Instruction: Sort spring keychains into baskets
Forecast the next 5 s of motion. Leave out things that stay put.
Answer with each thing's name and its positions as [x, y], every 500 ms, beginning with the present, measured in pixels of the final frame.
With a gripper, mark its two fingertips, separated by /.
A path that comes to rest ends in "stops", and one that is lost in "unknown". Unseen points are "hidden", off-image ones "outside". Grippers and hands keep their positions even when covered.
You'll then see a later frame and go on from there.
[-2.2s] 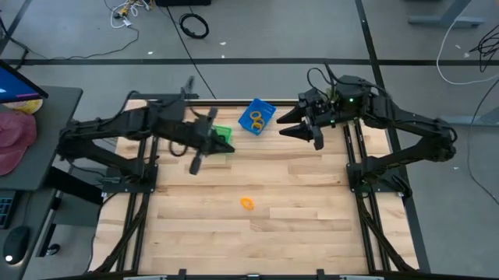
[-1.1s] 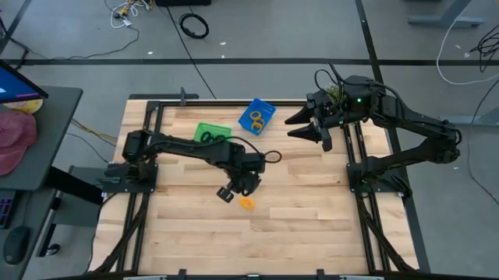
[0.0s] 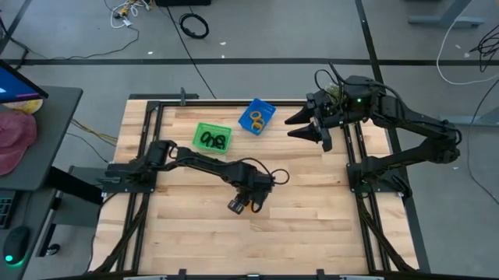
orange spring keychain: [247, 204] [247, 203] [241, 184] [241, 137] [243, 94] [246, 96] [250, 99] [251, 100] [251, 100] [258, 100] [272, 100]
robot's left gripper: [251, 195]/[247, 201] [248, 197]/[247, 198] [241, 178]/[241, 179] [248, 140]/[248, 140] [236, 88]/[236, 89] [242, 91]/[242, 91] [247, 95]/[247, 95] [247, 96]/[247, 96] [246, 96]/[247, 96] [248, 98]/[251, 102] [239, 103]/[244, 109]
robot's right gripper: [287, 134]/[285, 123] [287, 134]/[285, 123] [287, 134]/[285, 123] [290, 133]/[287, 122] [287, 116]/[286, 106] [269, 113]/[268, 104] [253, 112]/[253, 101] [253, 108]/[255, 95] [254, 104]/[254, 101] [254, 104]/[254, 104] [272, 99]/[272, 99]

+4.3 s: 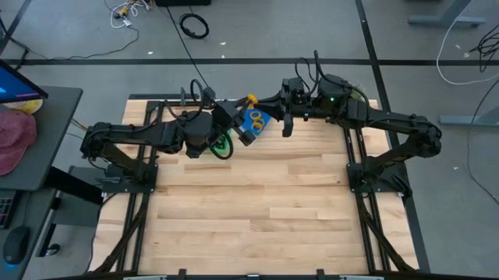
orange spring keychain: [252, 100] [267, 100] [281, 100] [281, 96] [259, 85] [254, 98] [252, 115] [251, 119] stops
robot's left gripper: [250, 99]/[251, 100] [243, 102]/[248, 107] [227, 101]/[233, 107] [221, 91]/[227, 96] [219, 90]/[225, 95] [217, 88]/[224, 93] stops
robot's right gripper: [254, 104]/[254, 103] [261, 101]/[261, 101] [295, 107]/[295, 107] [283, 95]/[283, 95] [258, 84]/[259, 84] [256, 95]/[256, 95] [254, 114]/[254, 114] [252, 117]/[252, 117] [251, 120]/[251, 120] [250, 121]/[254, 120] [251, 118]/[257, 115]

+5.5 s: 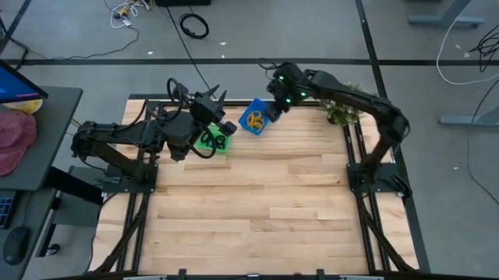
robot's left gripper: [219, 85]/[225, 90] [222, 87]/[228, 92] [249, 122]/[249, 122] [213, 124]/[213, 124] [188, 134]/[188, 134] [176, 140]/[176, 141] [178, 144]/[178, 144] [190, 152]/[190, 152] [194, 169]/[194, 169] stops
robot's right gripper: [263, 115]/[267, 112] [280, 132]/[280, 128] [288, 127]/[288, 127] [289, 128]/[289, 128] [289, 128]/[289, 127] [289, 128]/[289, 127] [289, 128]/[289, 127] [289, 128]/[289, 127] [291, 130]/[291, 129] [291, 130]/[291, 129] [287, 142]/[287, 142]

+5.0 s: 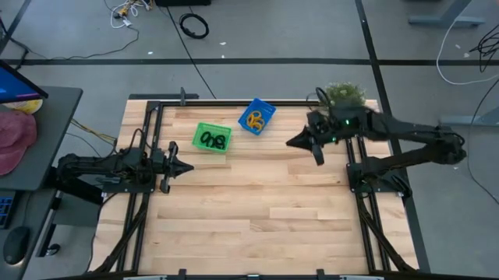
robot's right gripper: [287, 142]/[287, 142] [297, 160]/[297, 160] [321, 158]/[321, 158] [329, 162]/[329, 162] [330, 161]/[330, 161] [316, 170]/[316, 170] [311, 170]/[311, 170] stops

